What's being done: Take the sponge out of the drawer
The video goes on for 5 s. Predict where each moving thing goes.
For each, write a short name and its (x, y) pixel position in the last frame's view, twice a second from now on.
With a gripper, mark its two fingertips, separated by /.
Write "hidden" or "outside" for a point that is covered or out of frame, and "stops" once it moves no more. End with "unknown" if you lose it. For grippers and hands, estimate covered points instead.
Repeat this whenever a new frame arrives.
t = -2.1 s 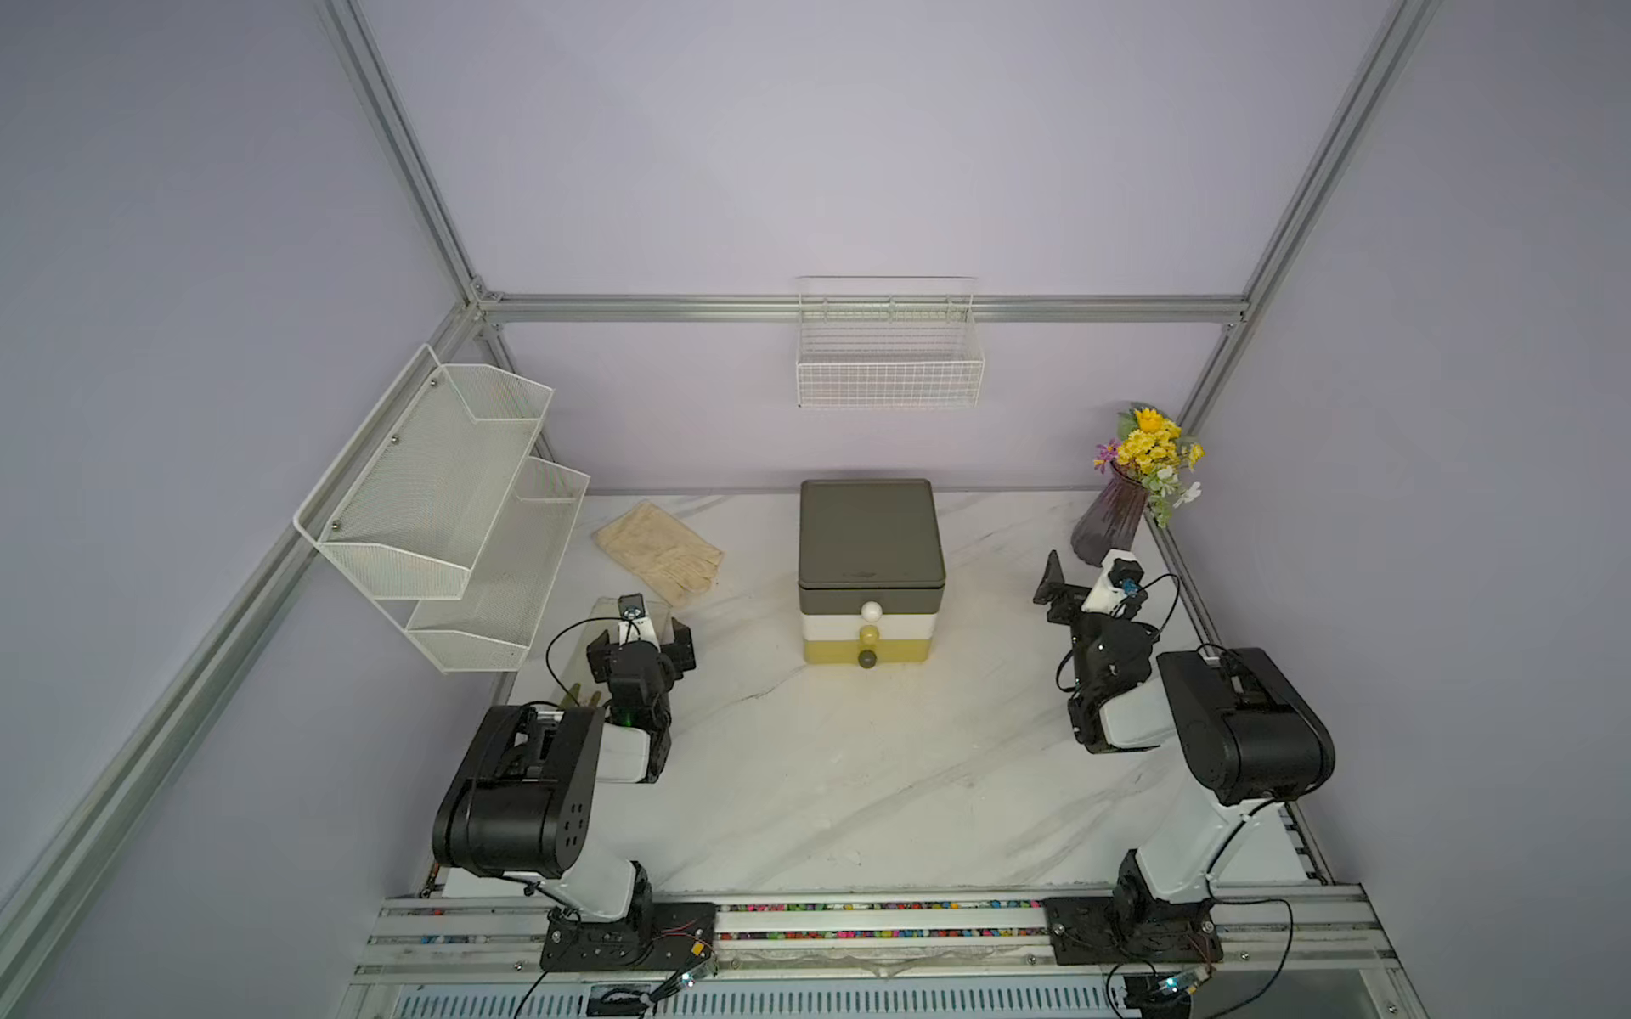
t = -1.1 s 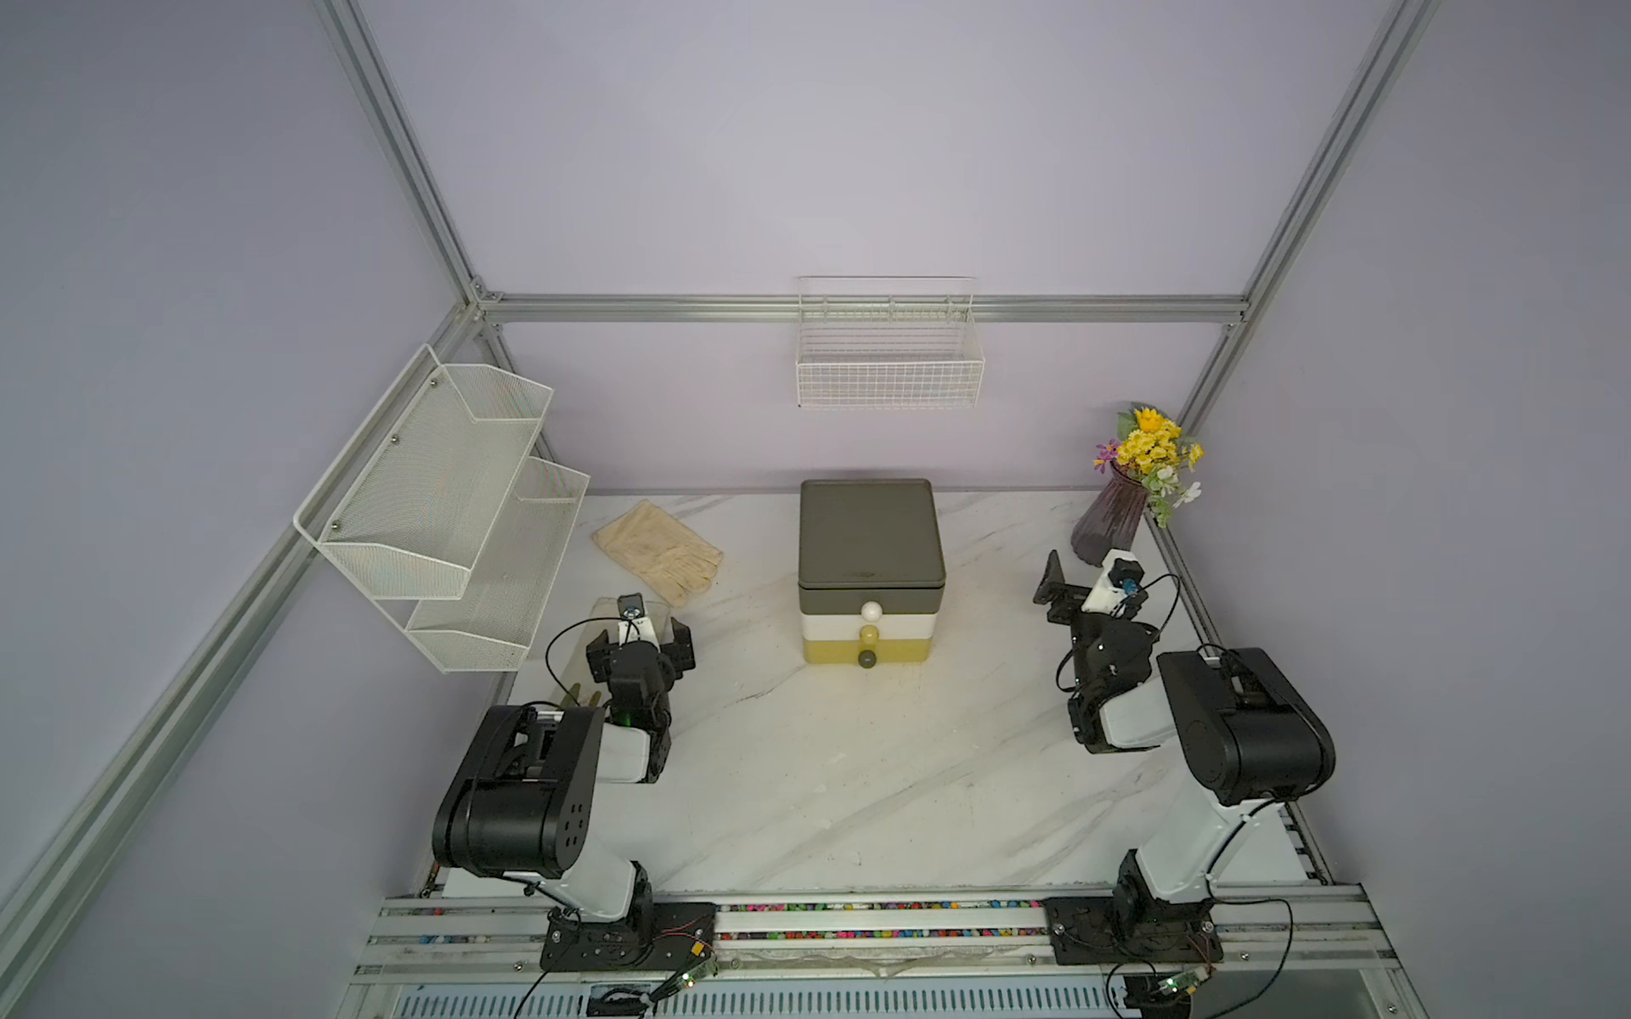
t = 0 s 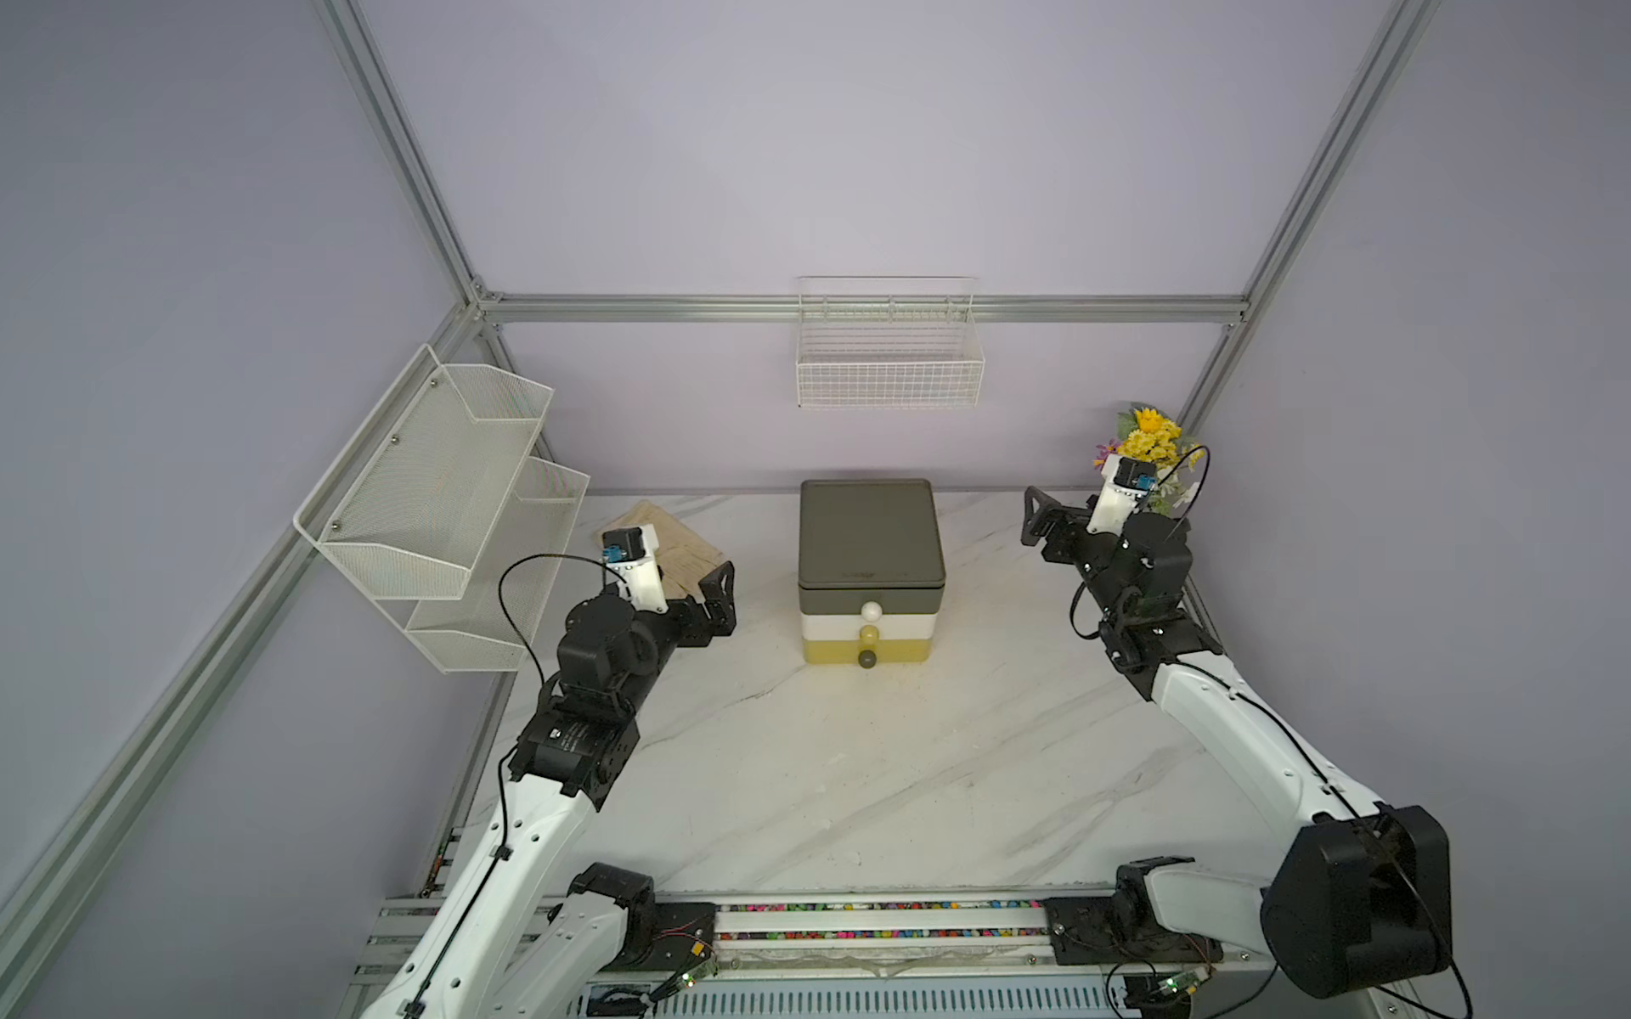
olive-grey drawer with white knob: (872, 553) (872, 553) (872, 553) (872, 553) (872, 553) (872, 553) (872, 556) (872, 576) (876, 607) (879, 636) (879, 647)
green and yellow sponge: hidden hidden hidden hidden hidden hidden hidden (864, 580) (866, 610) (872, 641) (872, 652)
green and yellow sponge: hidden hidden hidden hidden hidden hidden hidden hidden (863, 618) (866, 649) (866, 660)
robot's left gripper: (663, 569)/(732, 566) (809, 603)/(879, 624) (832, 616)/(895, 628) (855, 619)/(901, 627) (857, 609)/(893, 614) (864, 604)/(890, 607) (867, 605)/(886, 608) (866, 629)/(886, 631) (871, 664)/(891, 667) (876, 700)/(898, 702) (869, 711)/(900, 713)
robot's right gripper: (1029, 489)/(1090, 498) (1018, 505)/(1076, 513) (1015, 512)/(1071, 520) (1013, 517)/(1070, 524) (1011, 518)/(1067, 525) (1010, 518)/(1066, 525) (1009, 522)/(1064, 529) stops

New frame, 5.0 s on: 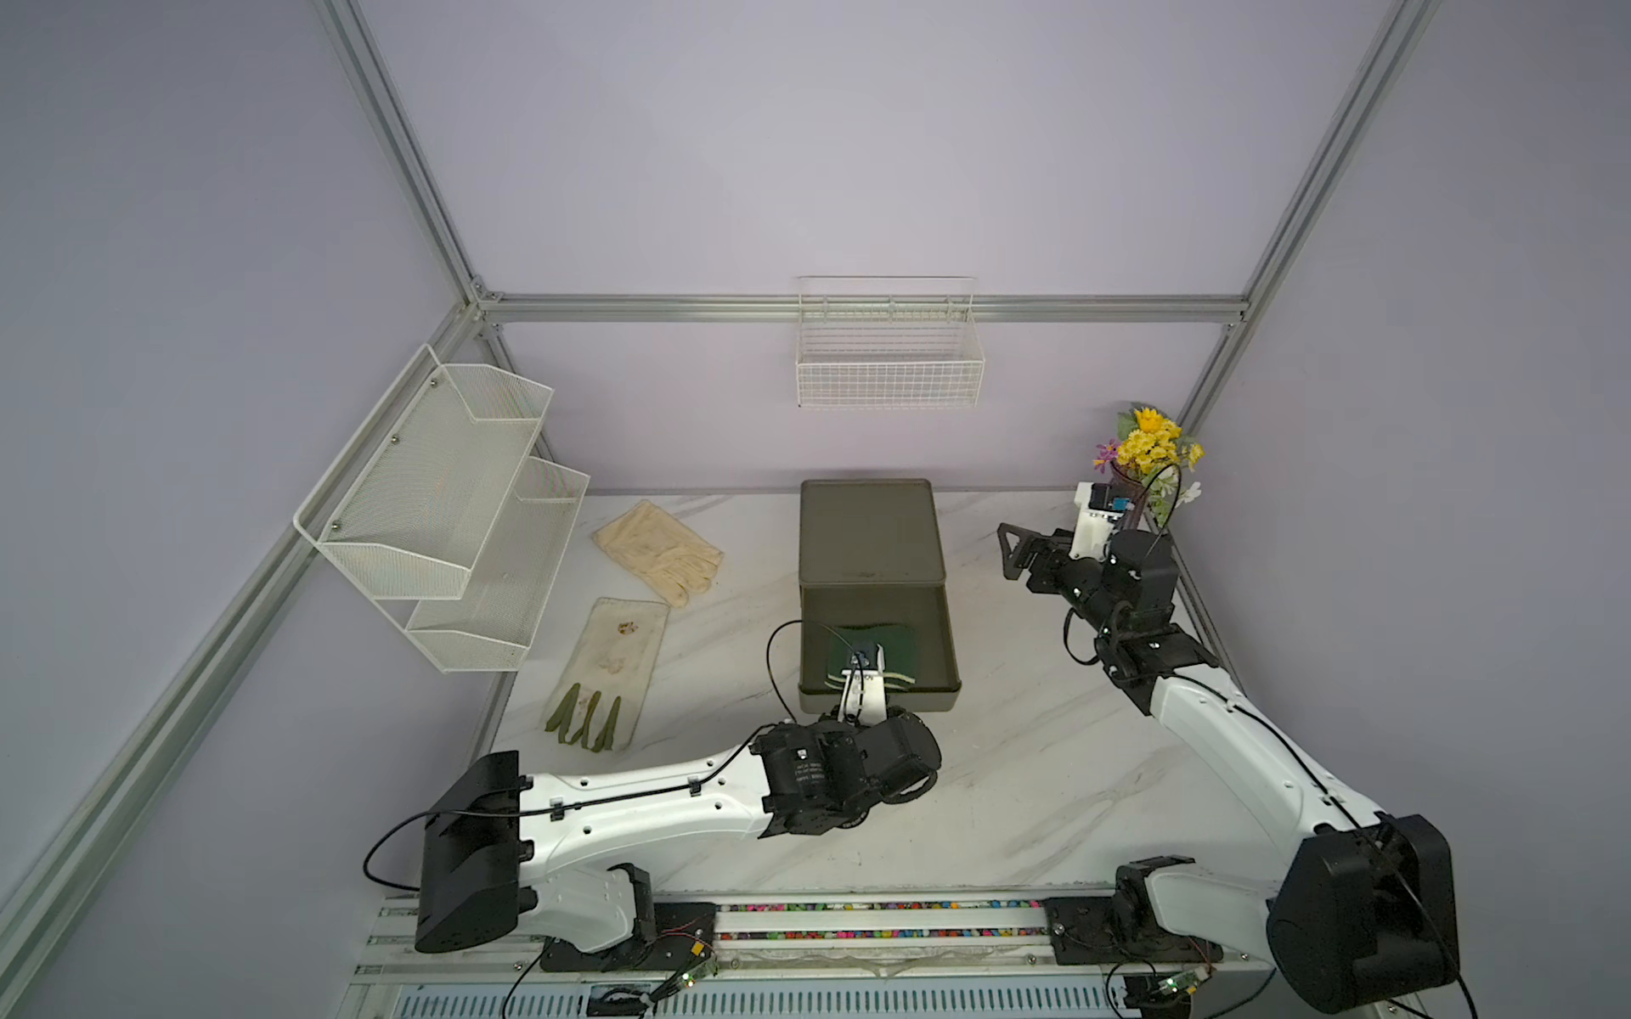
robot's left gripper: (869, 711)/(900, 713) (857, 705)/(913, 711) (859, 648)/(943, 671) (799, 615)/(876, 635) (723, 601)/(796, 612) (782, 576)/(836, 627) (869, 582)/(883, 659) (886, 601)/(893, 670) (883, 618)/(892, 684) (878, 624)/(887, 682) (877, 630)/(883, 671)
robot's right gripper: (999, 528)/(1052, 533) (997, 529)/(1051, 535) (994, 533)/(1047, 539) (952, 529)/(1001, 521) (824, 584)/(872, 545) (903, 540)/(957, 521) (978, 557)/(1025, 562) stops

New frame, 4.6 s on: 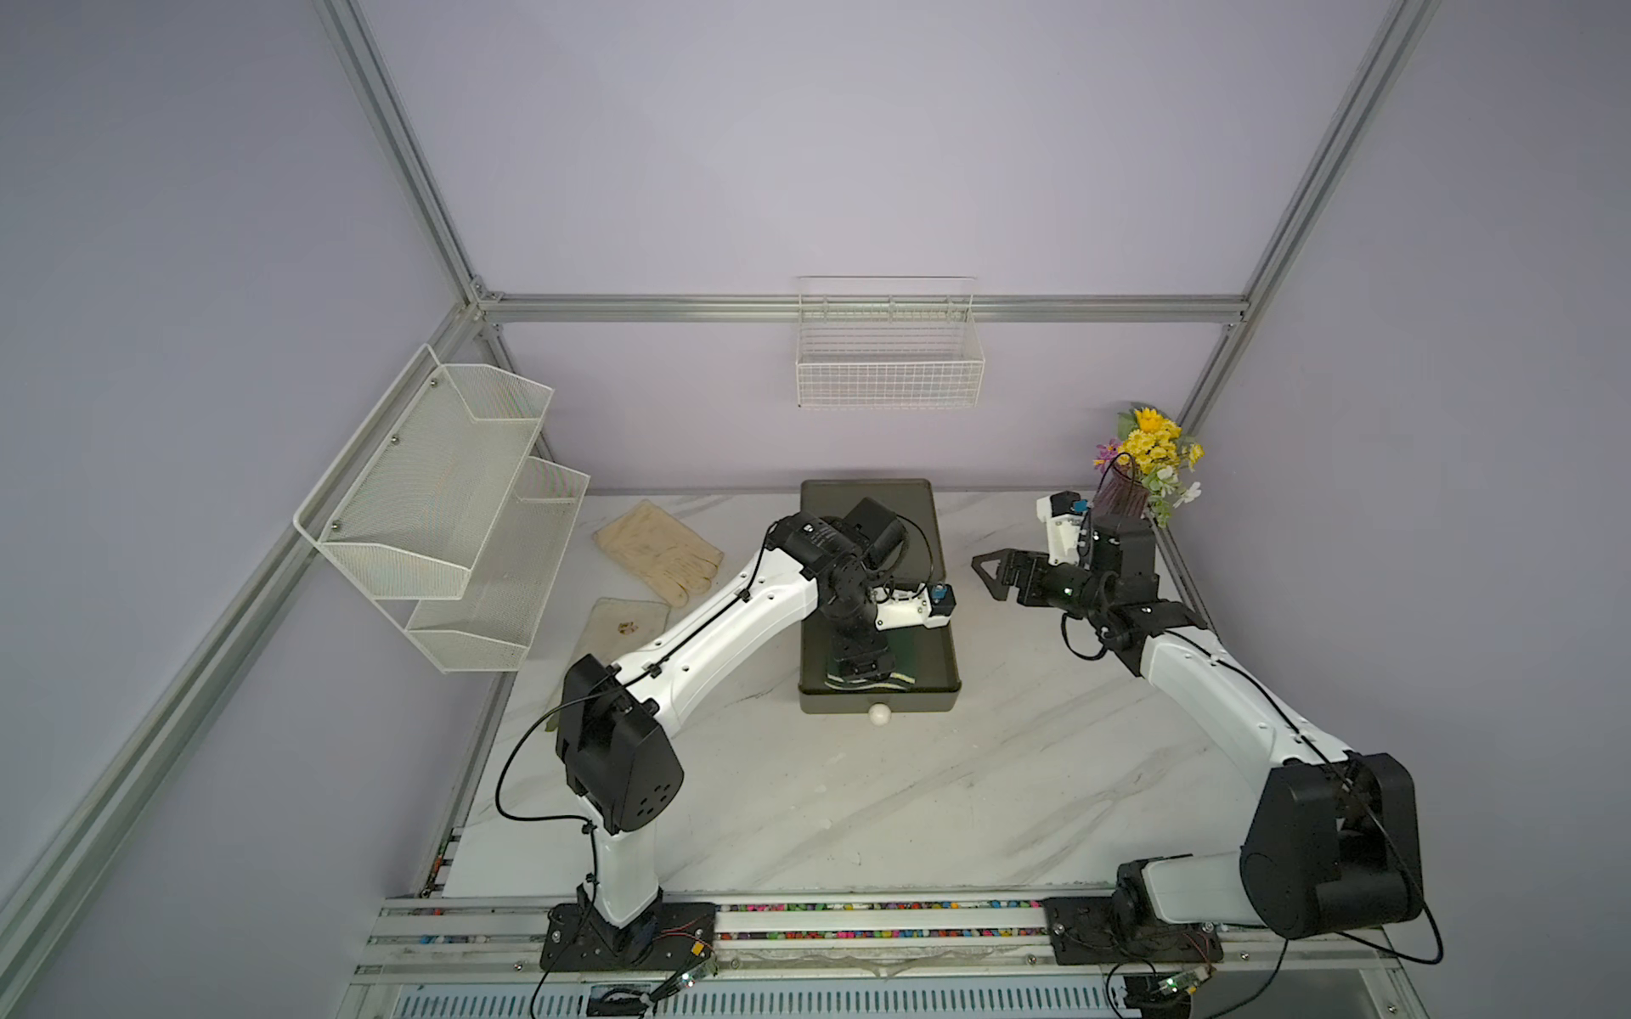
green and yellow sponge: (872, 652) (870, 651) (870, 645) (872, 619) (835, 583) (748, 594) (719, 611) (721, 616) stops
robot's left gripper: (877, 625)/(886, 680) (877, 631)/(883, 669) (882, 626)/(888, 665) (878, 599)/(888, 642) (830, 558)/(857, 602) (715, 589)/(758, 610) (700, 606)/(738, 609) (717, 603)/(751, 601) (717, 615)/(752, 611) (713, 620)/(754, 615) (700, 597)/(750, 590)

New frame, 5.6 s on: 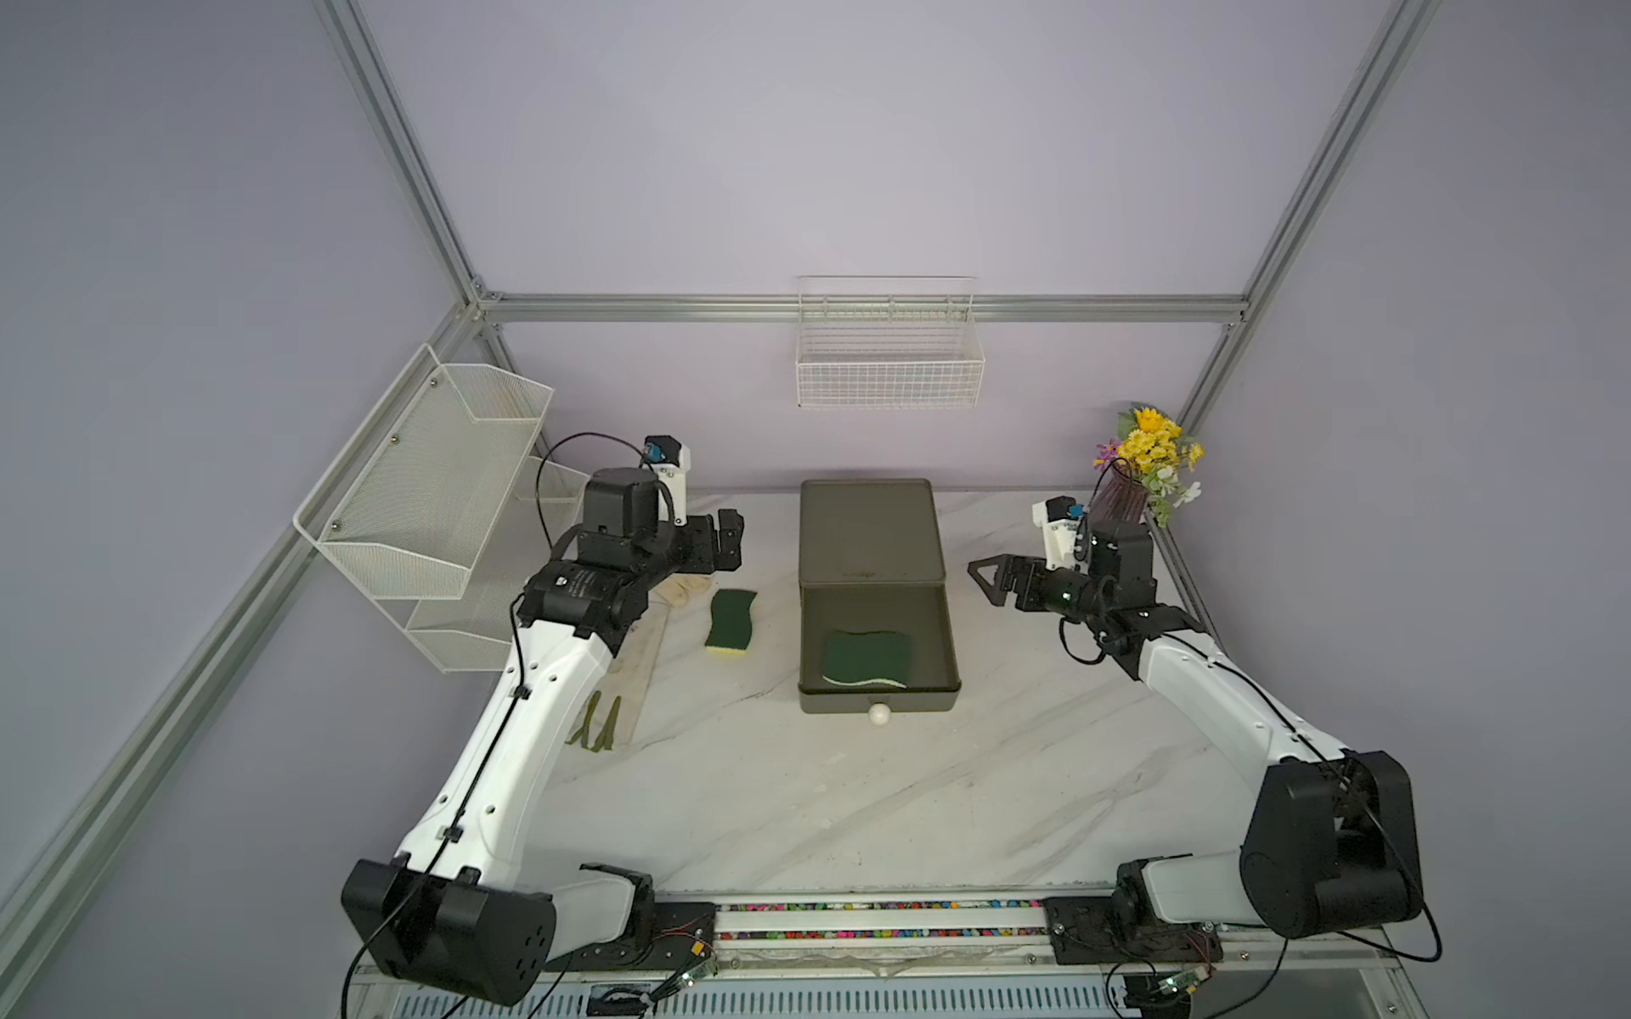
robot's left gripper: (672, 520)/(743, 523) (777, 538)/(832, 591) (854, 601)/(884, 665) (862, 623)/(887, 681) (866, 636)/(888, 691) (863, 627)/(880, 666) (862, 622)/(882, 660) (851, 620)/(888, 659) stops

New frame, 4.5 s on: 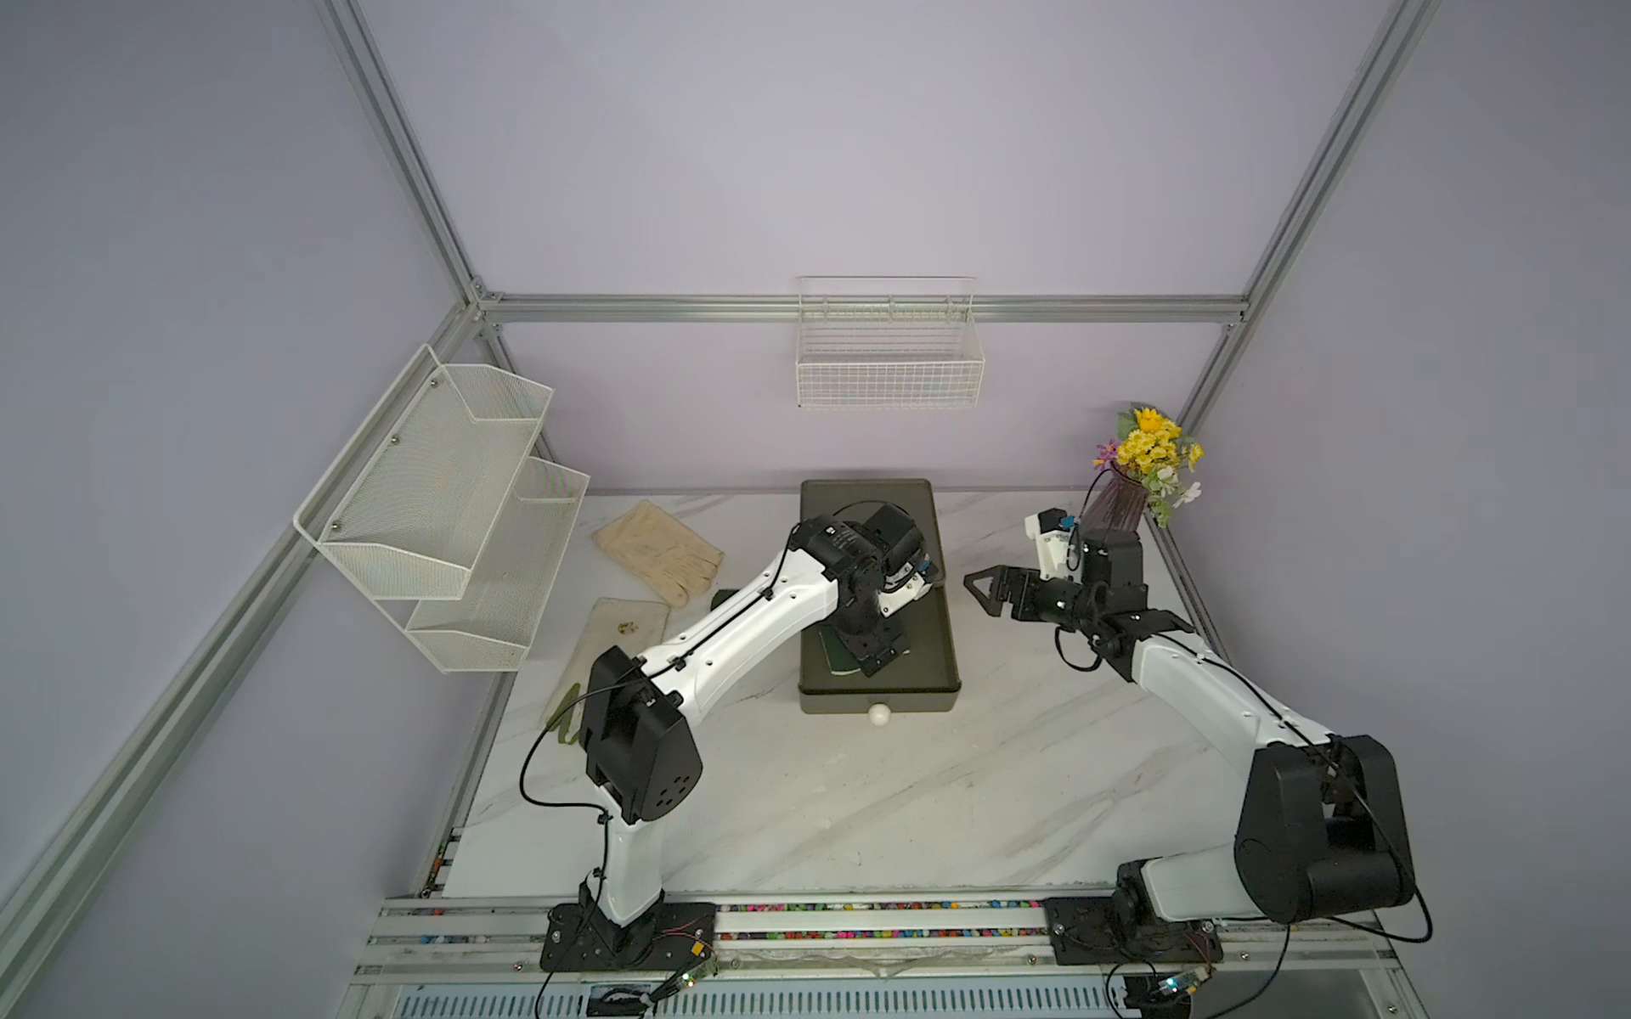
green and yellow sponge: (866, 642) (866, 642) (866, 641) (863, 628) (848, 607) (805, 613) (746, 655) (713, 686) stops
robot's left gripper: (850, 618)/(885, 664) (849, 618)/(885, 666) (853, 626)/(881, 663) (854, 619)/(876, 648) (844, 588)/(872, 619) (756, 577)/(793, 598) (695, 643)/(734, 649) (696, 679)/(733, 677) (701, 702)/(737, 697) (703, 697)/(745, 690) (686, 679)/(748, 667)

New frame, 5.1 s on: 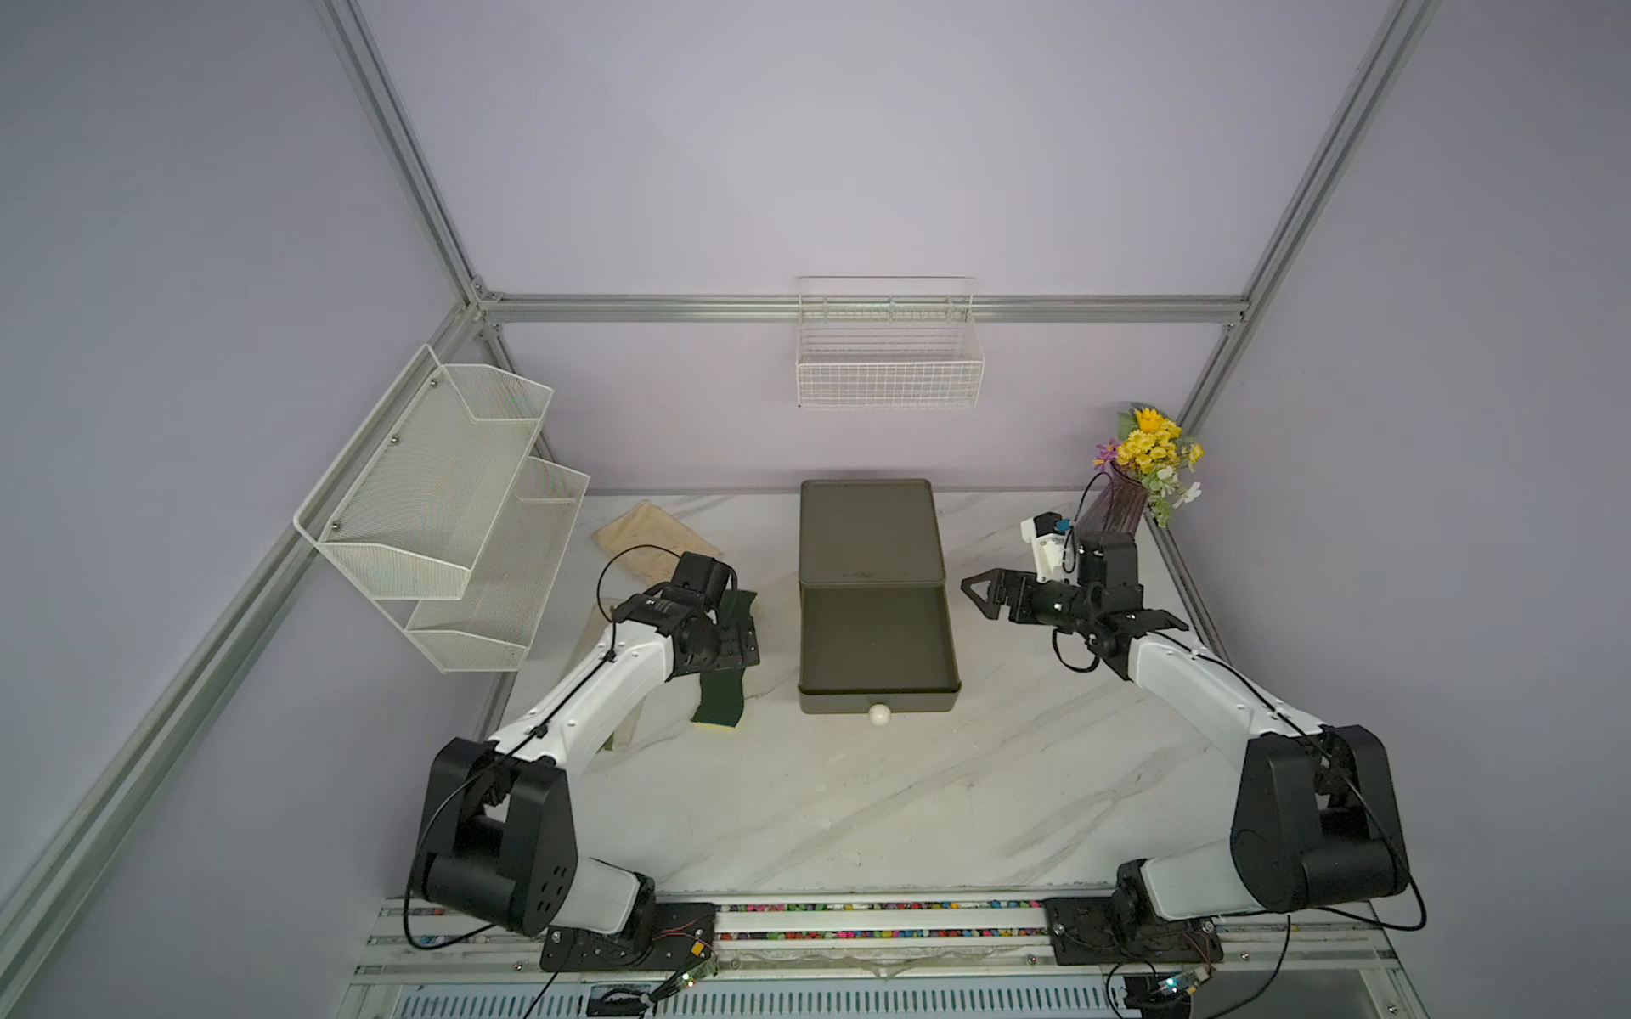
olive-grey drawer with white knob: (879, 647) (879, 647) (879, 647) (879, 647) (879, 647) (879, 647) (879, 647) (879, 647) (879, 645) (879, 630) (879, 610)
robot's left gripper: (683, 662)/(747, 649) (679, 623)/(747, 619) (682, 617)/(751, 620) (729, 619)/(786, 646) (768, 662)/(817, 708) (784, 698)/(833, 730) (845, 733)/(903, 754) (860, 739)/(908, 752) (874, 730)/(901, 736) (877, 714)/(893, 717) (882, 690)/(897, 693)
robot's right gripper: (963, 584)/(1003, 588) (961, 563)/(1005, 564) (918, 593)/(968, 589) (926, 622)/(983, 618) (939, 659)/(995, 653) (935, 653)/(992, 652) (952, 602)/(1013, 608) (975, 590)/(1032, 599) stops

